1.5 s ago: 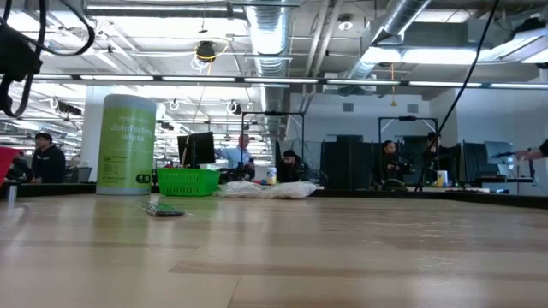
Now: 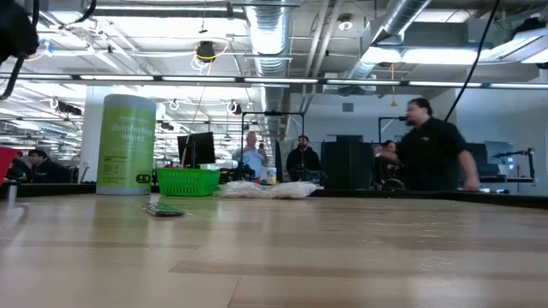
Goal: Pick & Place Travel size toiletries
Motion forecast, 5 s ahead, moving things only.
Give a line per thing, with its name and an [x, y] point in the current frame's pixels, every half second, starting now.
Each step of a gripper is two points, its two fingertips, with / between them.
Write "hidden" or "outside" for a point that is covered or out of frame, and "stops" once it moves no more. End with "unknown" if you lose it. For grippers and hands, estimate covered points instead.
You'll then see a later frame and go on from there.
black comb in clear wrapper: [164, 210] [164, 210] [164, 210] [163, 209] [170, 210] [183, 210] [188, 210] [188, 210] [202, 207] [244, 210] [257, 212]
robot's left gripper: outside [55, 44]/[55, 44] [140, 122]/[140, 122] [157, 185]/[157, 185] [188, 211]/[188, 211] [250, 179]/[250, 179] [192, 167]/[192, 167] [163, 186]/[163, 186] [172, 206]/[172, 206] [226, 211]/[226, 211] [247, 169]/[247, 169]
robot's right gripper: outside outside outside outside outside outside outside outside/[294, 24] [291, 2]/[303, 48] [293, 25]/[307, 65] [284, 27]/[299, 66]

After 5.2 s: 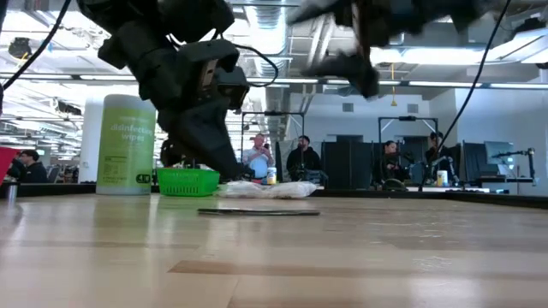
black comb in clear wrapper: [259, 212] [259, 212] [259, 212] [259, 212] [259, 211] [262, 208] [265, 204] [265, 204] [266, 204] [268, 203] [271, 201]
robot's left gripper: [237, 175]/[237, 175] [219, 185]/[219, 185] [199, 206]/[199, 206] [213, 196]/[213, 196] [207, 209]/[207, 209] [199, 229]/[199, 229] [198, 231]/[198, 231] [199, 230]/[199, 230] [201, 230]/[201, 230] [201, 230]/[201, 230] [208, 228]/[208, 228]
robot's right gripper: [287, 27]/[298, 73] [316, 76]/[324, 114] [316, 96]/[320, 121] [307, 119]/[311, 147] [288, 130]/[293, 157] [287, 146]/[295, 168] [298, 148]/[300, 173] [303, 153]/[304, 177] [277, 178]/[283, 203] [284, 188]/[285, 215] [286, 200]/[288, 215]

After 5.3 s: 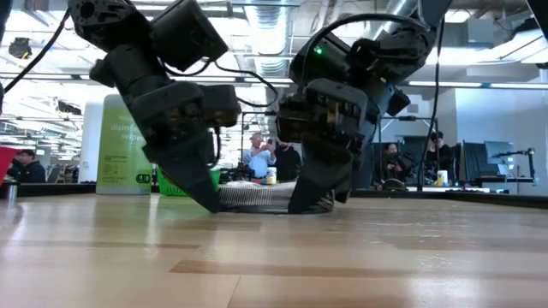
black comb in clear wrapper: [273, 199] [276, 146] [274, 114] [277, 58] hidden hidden hidden hidden hidden hidden hidden
robot's left gripper: [210, 217]/[210, 217] [251, 80]/[251, 80] outside outside outside outside outside outside outside outside outside
robot's right gripper: [294, 212]/[294, 214] [288, 139]/[288, 139] [291, 133]/[291, 134] [290, 65]/[290, 65] outside outside outside outside outside outside outside

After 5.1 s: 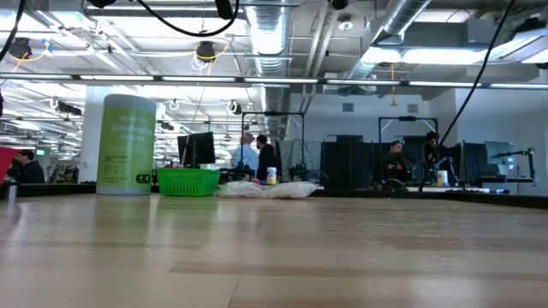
black comb in clear wrapper: hidden hidden hidden hidden hidden hidden hidden [217, 100] [204, 137] [199, 152] [194, 159]
robot's left gripper: outside outside outside outside outside outside [174, 47]/[174, 46] [218, 101]/[218, 101] [206, 137]/[206, 137] [208, 148]/[208, 148] [195, 161]/[196, 161]
robot's right gripper: outside outside outside outside outside outside outside outside/[340, 19] outside/[336, 32] [330, 8]/[335, 38] [330, 8]/[334, 36]

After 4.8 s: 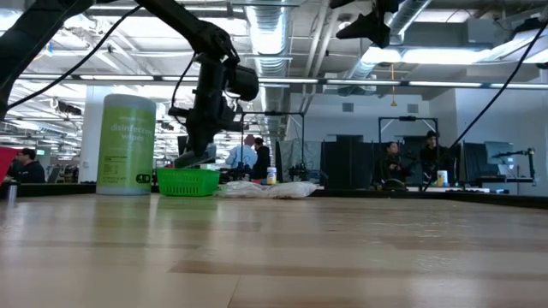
black comb in clear wrapper: [195, 157] [192, 162] [189, 168] hidden hidden hidden hidden hidden hidden hidden hidden
robot's left gripper: [199, 155]/[200, 156] [198, 163]/[198, 163] [195, 163]/[196, 163] [194, 162]/[198, 164] [219, 153]/[224, 154] [239, 178]/[239, 178] [243, 190]/[243, 190] [245, 192]/[245, 192] [255, 163]/[255, 163] [239, 155]/[239, 155] [240, 194]/[240, 194]
robot's right gripper: [330, 8]/[335, 37] [328, 5]/[332, 34] [327, 4]/[331, 32] [326, 9]/[331, 36] [326, 10]/[331, 37] [329, 15]/[334, 41] [332, 19]/[337, 45] [335, 20]/[340, 46] [337, 2]/[343, 35] [346, 9]/[355, 41] [349, 17]/[358, 52]

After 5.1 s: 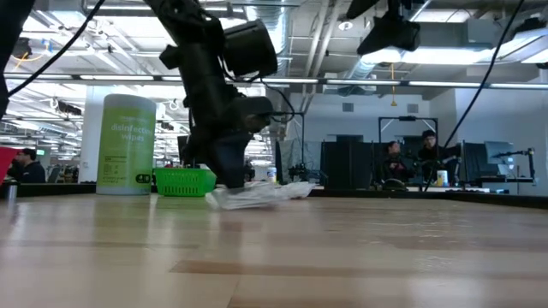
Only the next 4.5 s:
white toiletry in clear plastic packet: [244, 196] [242, 197] [241, 198] [241, 198] [241, 198] [241, 198] [241, 198] [242, 198] [255, 199] [272, 201]
robot's left gripper: [239, 195]/[239, 195] [257, 121]/[257, 121] [263, 66]/[265, 61] [218, 134]/[219, 134] [212, 151]/[212, 151] [205, 153]/[206, 152] [175, 175]/[175, 175] [212, 182]/[212, 182] [241, 202]/[241, 202] [267, 183]/[267, 183]
robot's right gripper: [350, 19]/[359, 55] [359, 13]/[362, 53] outside/[342, 36] [309, 86]/[310, 87] [292, 67]/[292, 80] [284, 121]/[284, 123] [270, 138]/[270, 138] [269, 145]/[269, 145] [301, 134]/[301, 134] [318, 139]/[318, 139]

